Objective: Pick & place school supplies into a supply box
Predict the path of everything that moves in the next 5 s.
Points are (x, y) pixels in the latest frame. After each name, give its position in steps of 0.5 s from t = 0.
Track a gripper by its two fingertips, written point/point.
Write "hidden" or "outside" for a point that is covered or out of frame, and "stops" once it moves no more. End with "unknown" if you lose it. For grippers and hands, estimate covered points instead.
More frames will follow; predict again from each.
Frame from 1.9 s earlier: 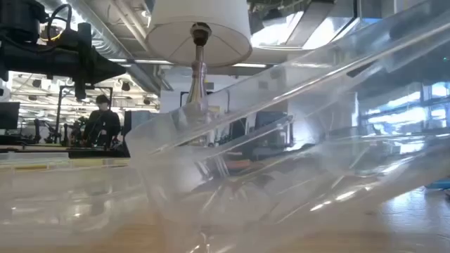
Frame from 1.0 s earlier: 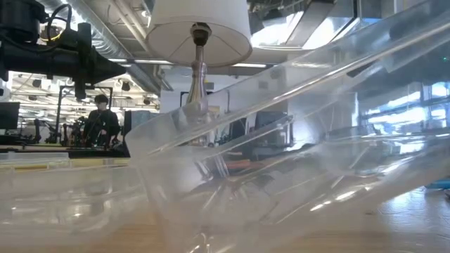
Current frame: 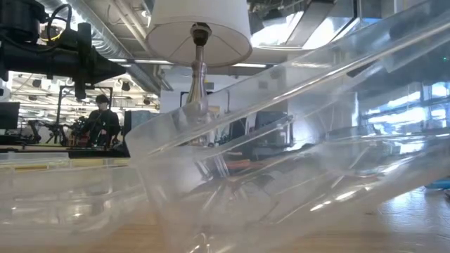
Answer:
robot's left gripper: (126, 70)/(126, 70) (126, 70)/(126, 70) (126, 70)/(126, 70) (126, 70)/(126, 70) (126, 70)/(126, 70) (126, 70)/(126, 69) (126, 73)/(128, 65) (118, 82)/(120, 76) (102, 110)/(107, 104) (83, 145)/(90, 143) (82, 163)/(89, 163)
robot's right gripper: (351, 55)/(345, 63) (351, 55)/(345, 63) (351, 54)/(345, 64) (343, 60)/(341, 71) (342, 61)/(342, 72) stops

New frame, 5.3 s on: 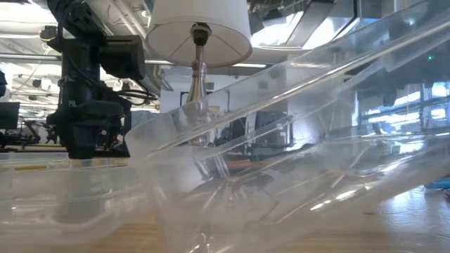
yellow highlighter: (62, 166) (70, 150) (109, 97) (201, 45) (278, 91) (296, 133) (288, 143) (267, 159) (225, 191) stops
robot's left gripper: (78, 167)/(84, 168) (80, 163)/(82, 162) (166, 96)/(169, 91) (230, 32)/(233, 24) (305, 109)/(312, 102) (294, 140)/(302, 134) (292, 141)/(305, 131) (291, 141)/(306, 130) (287, 144)/(309, 127) (289, 138)/(312, 120) (297, 108)/(318, 86)

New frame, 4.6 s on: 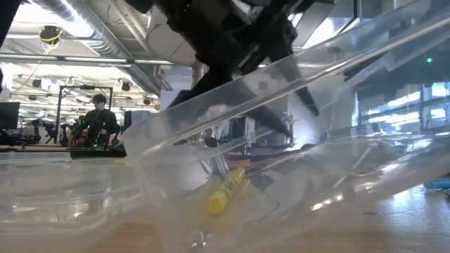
blue marker: (440, 184) (440, 184) (440, 184) (440, 184) (440, 184) (440, 184) (440, 184) (440, 184) (440, 184) (438, 164) (417, 101)
robot's left gripper: (293, 130)/(315, 111) (300, 74)/(319, 49) outside outside (148, 31)/(143, 15) (146, 39)/(142, 25) (146, 39)/(141, 24) (146, 39)/(141, 24) (146, 40)/(141, 25) (146, 40)/(141, 25) (146, 44)/(141, 29)
robot's right gripper: (341, 65)/(343, 72) (343, 58)/(341, 66) (348, 46)/(343, 53) (334, 25)/(329, 31) (344, 36)/(331, 44) (449, 83)/(416, 90) outside/(422, 139) outside/(429, 180) outside/(442, 185) outside (441, 96)/(430, 98)

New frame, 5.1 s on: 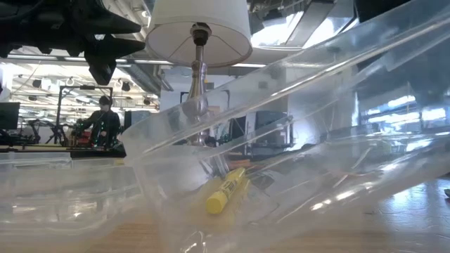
clear plastic supply box: (278, 153) (278, 153) (282, 161) (286, 168) (267, 148) (258, 133) (257, 127) (254, 146) (259, 165) (266, 183) (267, 186)
yellow highlighter: (226, 191) (226, 191) (237, 195) (247, 198) (253, 186) (255, 194) (256, 194) (266, 180) (268, 181) (267, 188) (267, 189)
blue marker: (411, 88) (343, 8) (337, 65) (331, 122) (337, 179) (343, 191) (345, 193) (342, 188) (340, 190) (338, 196) (337, 197)
robot's right gripper: (432, 80)/(423, 84) outside (233, 3)/(236, 12) (241, 80)/(246, 88) (291, 124)/(296, 129) (293, 141)/(298, 145) (291, 140)/(295, 144) (298, 130)/(309, 141) (331, 67)/(338, 78) (371, 109)/(381, 109) (369, 144)/(384, 144)

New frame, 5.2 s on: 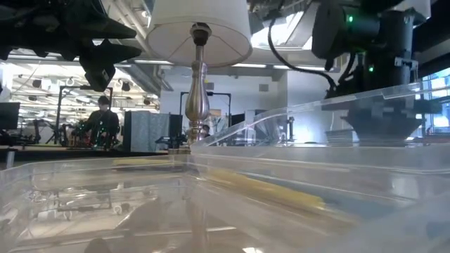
clear plastic supply box: (267, 186) (267, 186) (267, 186) (267, 186) (267, 186) (267, 186) (267, 186) (267, 186) (253, 139) (250, 144) (250, 155)
blue marker: (337, 197) (337, 197) (337, 197) (337, 197) (337, 197) (337, 197) (337, 197) (337, 197) (387, 220) (417, 232) (429, 235)
black pen: hidden hidden hidden hidden (380, 156) (311, 60) (297, 52) (325, 102) (362, 156) (364, 163) (356, 171)
robot's left gripper: (142, 51)/(137, 36) (142, 51)/(137, 36) (141, 53)/(136, 38) (141, 53)/(136, 38) (141, 53)/(136, 39) (141, 54)/(137, 39) (143, 57)/(139, 43) stops
robot's right gripper: (369, 156)/(387, 155) (356, 168)/(375, 170) (375, 174)/(385, 173) (378, 174)/(381, 173) (382, 149)/(386, 148) (315, 37)/(319, 43) (315, 40)/(321, 48) (347, 85)/(353, 92) (390, 139)/(395, 144) (396, 140)/(402, 145) (393, 139)/(399, 144)

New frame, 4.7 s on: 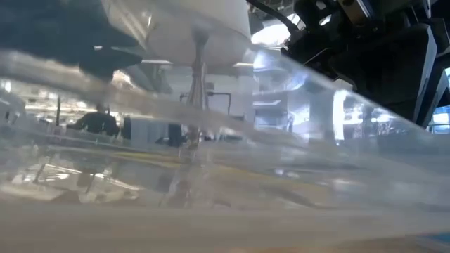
clear plastic supply box: (250, 155) (250, 155) (250, 151) (261, 173) (267, 186) stops
blue marker: (429, 235) (429, 235) (429, 235) (420, 227) (415, 221) stops
black pen: (359, 169) (355, 172) (355, 180) (351, 183) stops
robot's left gripper: (142, 59)/(139, 45) (142, 59)/(139, 45) (142, 59)/(139, 45) (141, 58)/(137, 44) (141, 58)/(138, 44) (146, 63)/(144, 50) (147, 66)/(147, 55) stops
robot's right gripper: (395, 139)/(401, 144) (391, 139)/(397, 145) (371, 99)/(385, 117) (313, 16)/(313, 41) (317, 57)/(313, 70) (327, 97)/(321, 100) (359, 144)/(349, 143) (352, 159)/(341, 157) (357, 167)/(350, 166) (356, 166)/(351, 165) (335, 141)/(333, 141)

